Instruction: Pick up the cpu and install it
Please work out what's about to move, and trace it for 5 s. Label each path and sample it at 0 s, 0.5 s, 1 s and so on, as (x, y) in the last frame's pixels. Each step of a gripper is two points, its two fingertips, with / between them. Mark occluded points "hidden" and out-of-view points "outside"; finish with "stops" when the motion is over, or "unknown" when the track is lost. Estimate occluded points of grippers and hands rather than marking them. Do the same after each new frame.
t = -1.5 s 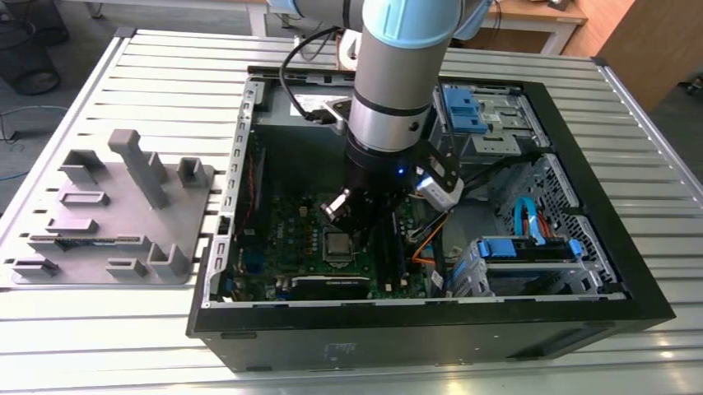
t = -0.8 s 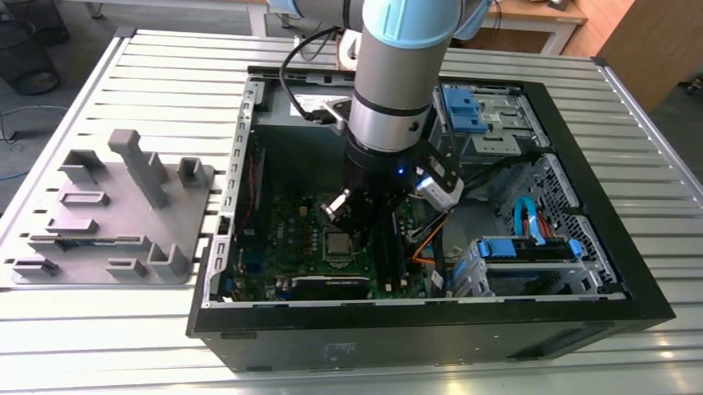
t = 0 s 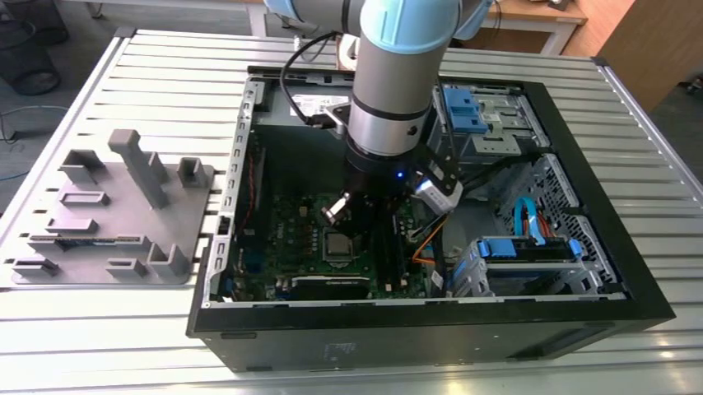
gripper: (370, 261)/(370, 261) (371, 263)/(371, 263) (371, 263)/(371, 263) (371, 264)/(370, 264) (370, 265)/(369, 265) (369, 266)/(368, 266) (369, 268)/(369, 268) (370, 268)/(369, 268) (371, 271)/(370, 271) stops

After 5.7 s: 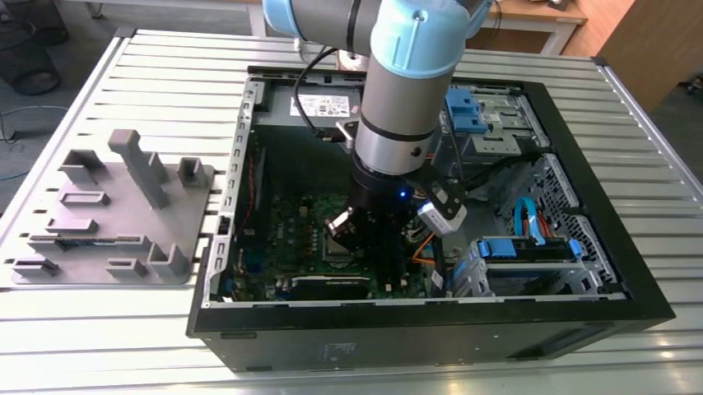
gripper: (374, 275)/(374, 276) (375, 276)/(374, 276) (375, 276)/(375, 276) (378, 276)/(377, 276) (378, 276)/(378, 276) (378, 274)/(378, 274) (379, 269)/(379, 269) (380, 268)/(379, 268) (371, 268)/(370, 268) (358, 268)/(357, 268) (354, 262)/(353, 262)

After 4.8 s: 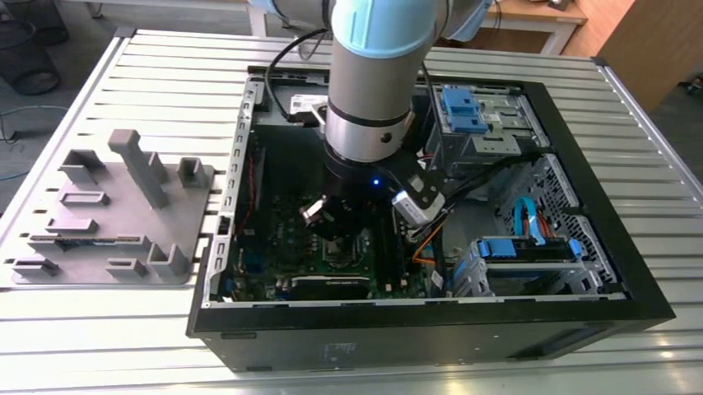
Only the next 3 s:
gripper: (354, 265)/(354, 265) (353, 258)/(353, 258) (354, 251)/(353, 251) (354, 247)/(353, 247) stops

